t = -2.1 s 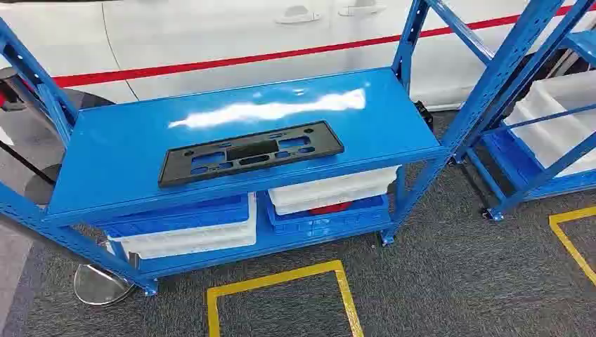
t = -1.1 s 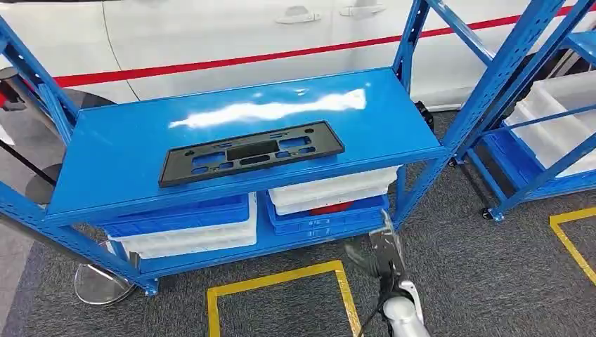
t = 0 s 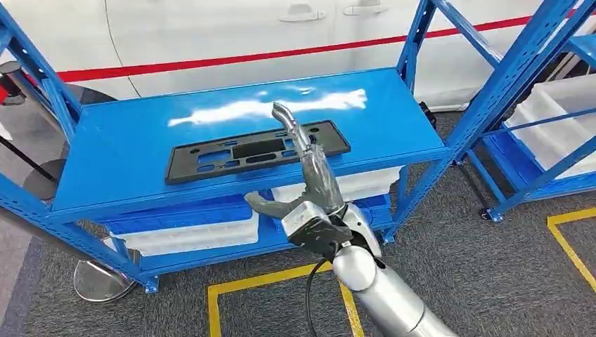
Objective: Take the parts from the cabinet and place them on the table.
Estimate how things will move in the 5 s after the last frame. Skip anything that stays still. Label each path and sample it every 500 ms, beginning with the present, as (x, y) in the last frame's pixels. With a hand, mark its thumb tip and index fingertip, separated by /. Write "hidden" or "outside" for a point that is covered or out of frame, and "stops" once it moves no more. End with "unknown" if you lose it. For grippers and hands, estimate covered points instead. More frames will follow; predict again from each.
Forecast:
black license plate holder: (259, 151) (242, 155) (260, 154) (249, 155) (266, 154) (258, 158) (269, 158) (260, 157) (266, 157) (258, 158) (266, 159)
right robot hand: (247, 196)/(275, 106) (226, 232)/(223, 162) (222, 258)/(191, 209) (207, 270)/(181, 239) (203, 263)/(177, 228) (298, 197)/(311, 149) (354, 182)/(388, 135) (345, 201)/(368, 155) (291, 239)/(288, 190) (278, 245)/(267, 196) (267, 240)/(262, 189)
left robot hand: outside outside outside (194, 287)/(161, 259) (210, 276)/(182, 243) outside outside outside outside outside outside

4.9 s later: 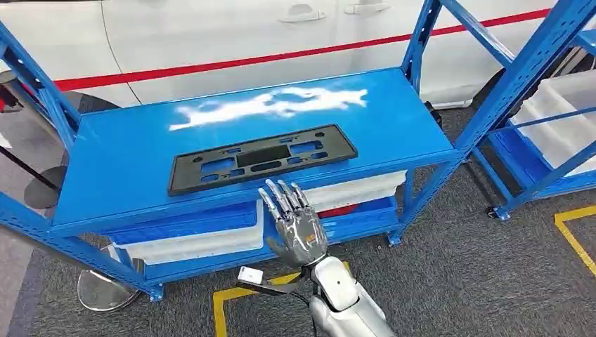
black license plate holder: (264, 158) (274, 160) (280, 161) (284, 161) (277, 162) (278, 165) (273, 174) (269, 189) (268, 201) stops
right robot hand: (269, 239)/(260, 190) (256, 245)/(271, 187) (261, 234)/(272, 177) (288, 212)/(288, 161) (294, 218)/(287, 169) (294, 222)/(286, 175) (292, 220)/(285, 175) (292, 227)/(282, 178) (289, 233)/(277, 184) (283, 231)/(270, 181) (275, 224)/(262, 168)

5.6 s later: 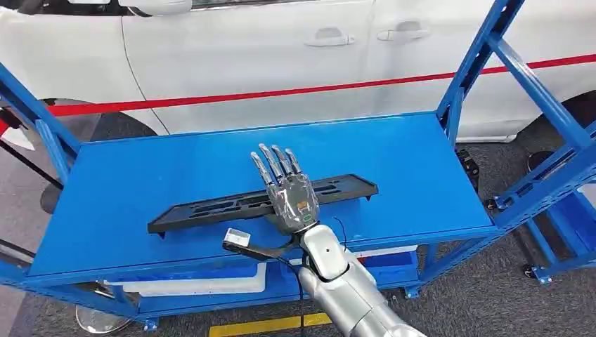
black license plate holder: (264, 203) (260, 202) (264, 197) (259, 184) (295, 141) (403, 124) (461, 184) (484, 229) (494, 243) (503, 239) (512, 237)
right robot hand: (265, 215)/(252, 154) (265, 213)/(254, 149) (270, 210)/(264, 190) (270, 199)/(265, 179) (304, 170)/(309, 155) (386, 178)/(404, 169) (439, 243)/(460, 239) (469, 287)/(490, 287) (481, 298)/(502, 298) (490, 295)/(512, 296) (499, 292)/(522, 295)

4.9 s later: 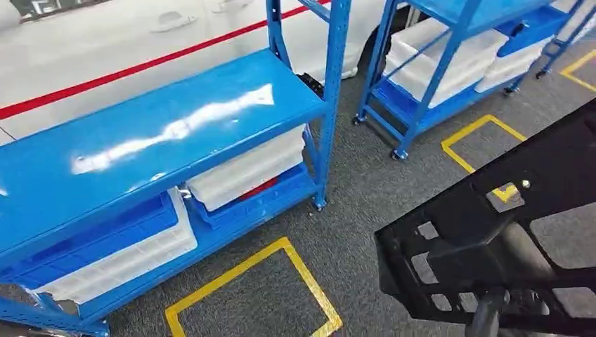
black license plate holder: (510, 236) (520, 237) (529, 238) (549, 243) (556, 248) (537, 238) (524, 230) (520, 225) (515, 222) (518, 227) (527, 233)
right robot hand: (497, 292)/(520, 295) (508, 293)/(529, 297) (518, 294)/(538, 298) (544, 299)/(562, 301) (551, 305)/(569, 306) (526, 301)/(546, 302) (510, 295)/(531, 297) (502, 290)/(525, 294) (496, 287)/(520, 290) (502, 289)/(524, 294) (516, 298)/(536, 302)

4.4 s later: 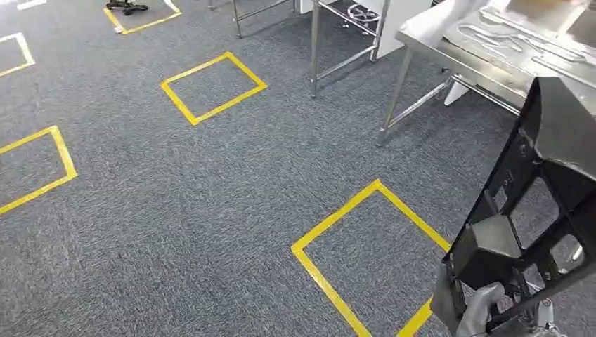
black license plate holder: (516, 225) (527, 233) (527, 233) (524, 233) (526, 235) (529, 231) (518, 219) (499, 189) (484, 177) (470, 148) (454, 125)
right robot hand: (499, 287)/(521, 292) (515, 297)/(535, 302) (519, 301)/(539, 304) (516, 301)/(537, 304) (519, 302)/(540, 304) (520, 291)/(542, 291) (507, 282)/(530, 278) (488, 252)/(511, 248) (481, 239)/(505, 235) (482, 193)/(504, 179) (453, 142)/(462, 119)

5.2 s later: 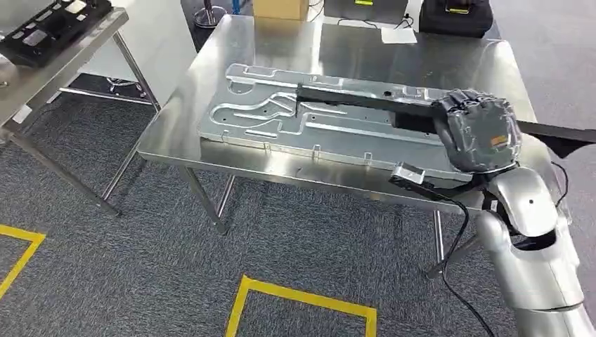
black license plate holder: (447, 119) (421, 139) (396, 159) (391, 169) (399, 170) (408, 172) (409, 177) (409, 181) (407, 179) (406, 162) (411, 149)
right robot hand: (438, 126)/(440, 100) (415, 146)/(413, 122) (393, 167)/(386, 144) (389, 175)/(381, 151) (397, 176)/(391, 148) (406, 177)/(400, 145) (402, 188)/(399, 147) (398, 199)/(397, 149) (397, 202)/(398, 146) (399, 199)/(404, 145) (400, 205)/(406, 151)

